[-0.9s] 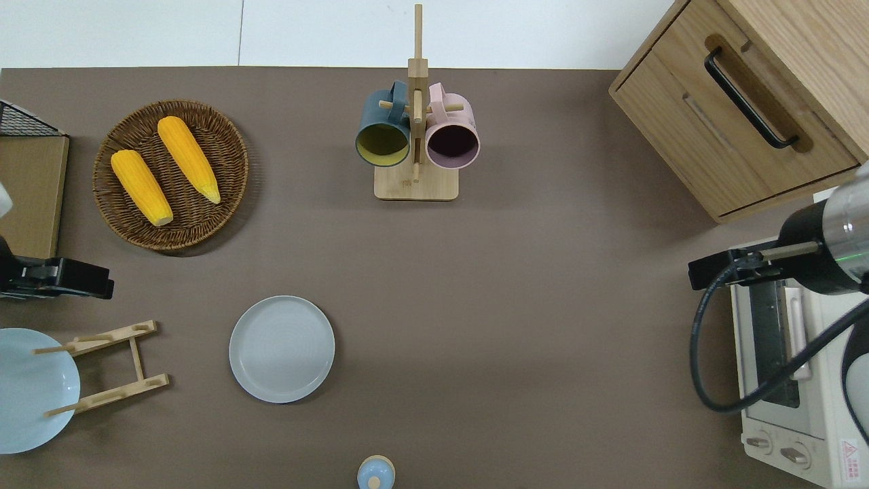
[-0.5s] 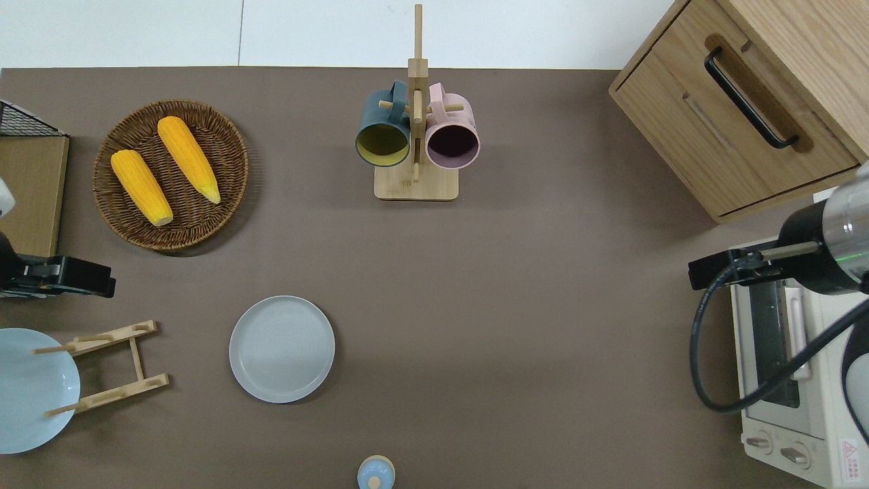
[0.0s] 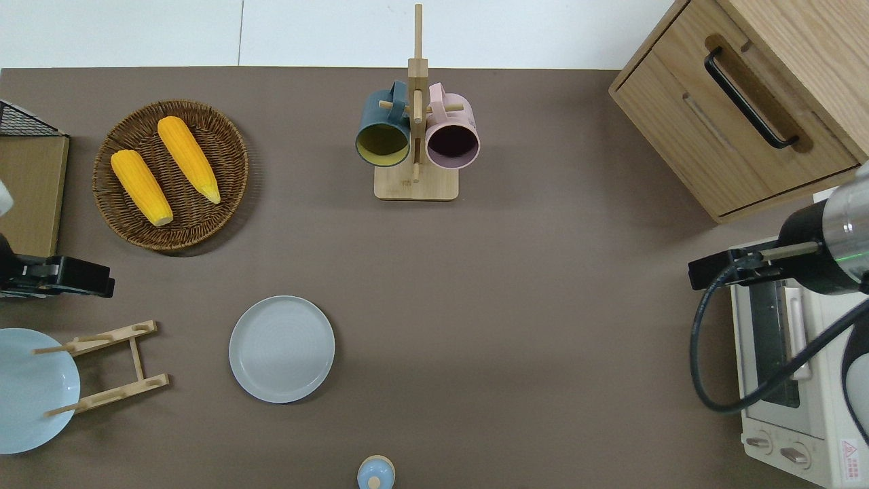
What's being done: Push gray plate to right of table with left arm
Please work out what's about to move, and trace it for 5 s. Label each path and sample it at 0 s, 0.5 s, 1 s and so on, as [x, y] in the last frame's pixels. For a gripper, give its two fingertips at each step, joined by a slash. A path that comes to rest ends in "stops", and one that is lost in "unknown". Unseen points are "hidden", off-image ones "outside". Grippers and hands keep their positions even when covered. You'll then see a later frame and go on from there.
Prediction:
gray plate: [282, 349] [282, 349] [282, 349] [282, 349] [282, 349] [282, 349] [282, 349] [289, 350] [299, 352] [328, 354] [395, 355]
left gripper: [114, 283]/[113, 293] [128, 289]/[127, 300] [182, 311]/[181, 322] [206, 324]/[206, 335] [225, 335]/[225, 346] [240, 345]/[240, 355] [255, 355]/[255, 364] [263, 356]/[263, 365] [268, 353]/[268, 363] [296, 353]/[296, 362] [369, 355]/[369, 364]

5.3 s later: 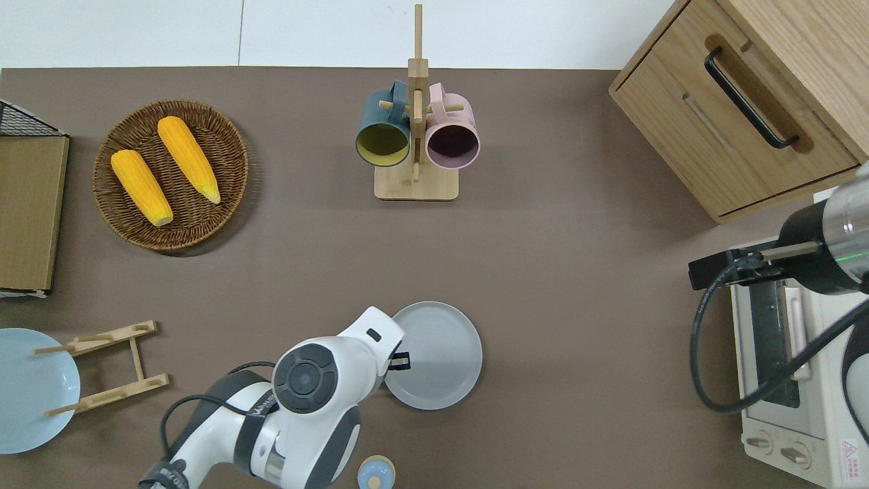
gray plate: [430, 356] [517, 355] [539, 349] [548, 346] stops
left gripper: [409, 356]/[409, 365] [502, 353]/[503, 363] [524, 348]/[526, 358] [533, 346]/[536, 355] [534, 344]/[537, 354] [503, 333]/[505, 343] [451, 316]/[452, 326] [382, 303]/[382, 314] [243, 310]/[240, 322] [178, 313]/[176, 323] [142, 304]/[141, 315]

